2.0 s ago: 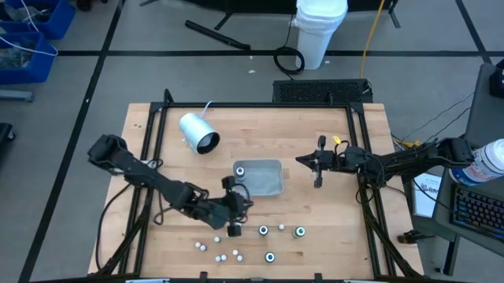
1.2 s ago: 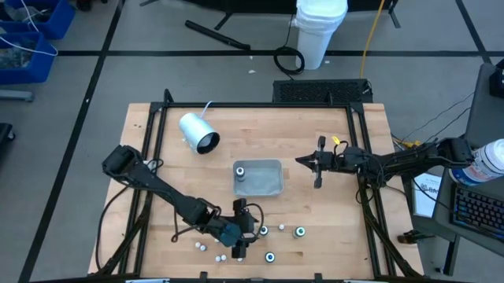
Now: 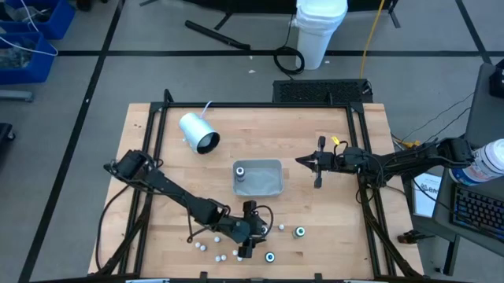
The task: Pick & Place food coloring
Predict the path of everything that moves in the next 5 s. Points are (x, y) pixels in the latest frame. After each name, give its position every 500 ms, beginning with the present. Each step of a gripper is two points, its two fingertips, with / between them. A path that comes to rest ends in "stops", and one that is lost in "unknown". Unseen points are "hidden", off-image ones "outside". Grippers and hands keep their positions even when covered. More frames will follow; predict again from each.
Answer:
dark food coloring bottle with white cap: (263, 231) (263, 231) (263, 230) (263, 230) (263, 229) (263, 228) (258, 223) (254, 217) (249, 209) (245, 199) (240, 189)
robot's left gripper: (268, 224)/(267, 240) (267, 223)/(266, 238) (267, 219)/(266, 235) (266, 219)/(266, 234) (267, 219)/(266, 234) (267, 224)/(266, 232) (268, 224)/(268, 232) (260, 217)/(259, 225) (251, 201)/(251, 210) (246, 182)/(249, 190) (238, 178)/(242, 184)

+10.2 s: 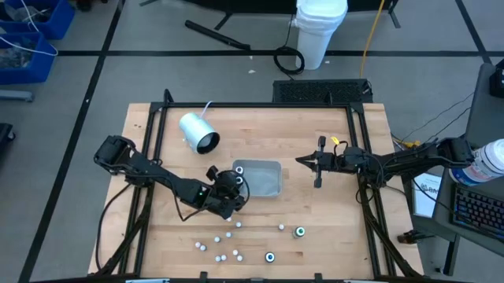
robot's left gripper: (237, 179)/(241, 184) (238, 183)/(242, 188) (237, 181)/(241, 187) (234, 180)/(239, 185) (235, 180)/(241, 188) (238, 179)/(244, 188) (235, 175)/(242, 184) (231, 179)/(233, 184) (240, 186)/(240, 187) (221, 167)/(221, 167) (202, 168)/(202, 168)

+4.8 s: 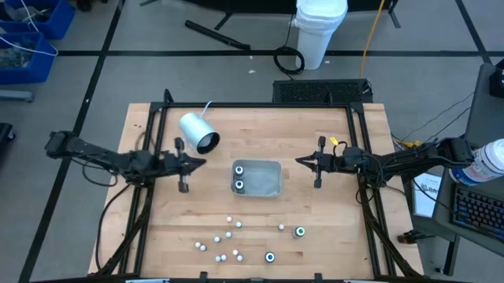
robot's left gripper: (206, 161)/(206, 162) (202, 172)/(202, 172) stops
robot's right gripper: (295, 159)/(295, 159) (295, 159)/(295, 159) (295, 159)/(295, 159) (292, 169)/(292, 169) (297, 185)/(297, 185) (304, 204)/(304, 204) (315, 236)/(312, 224) (319, 233)/(314, 218) (316, 226)/(312, 212) (307, 239)/(303, 221) (302, 238)/(299, 219)

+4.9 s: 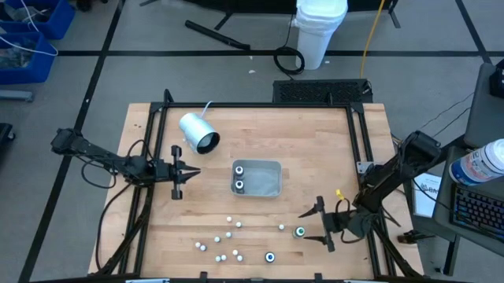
green food coloring bottle: (298, 232) (298, 232) (298, 232) (298, 232) (298, 230) (298, 229) (298, 228) (297, 215) (293, 207) (285, 201) (269, 191)
robot's right gripper: (303, 238)/(299, 219) (300, 239)/(297, 220) (299, 239)/(296, 220) (298, 236)/(296, 222) (298, 233)/(297, 224) (298, 233)/(297, 225) (300, 232)/(298, 224) (300, 219)/(299, 211) (295, 210)/(295, 202) (291, 206)/(290, 199) (268, 186)/(269, 179)

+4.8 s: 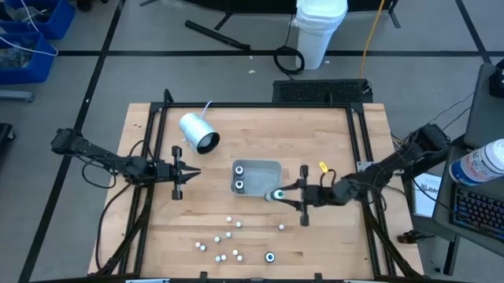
green food coloring bottle: (274, 195) (260, 186) (252, 177) (252, 173) (251, 172) (250, 172) stops
robot's right gripper: (276, 197)/(276, 190) (258, 180)/(259, 173) (251, 175)/(253, 169) (249, 174)/(251, 168) (249, 172)/(252, 166) (249, 173)/(251, 167) (247, 173)/(249, 167) stops

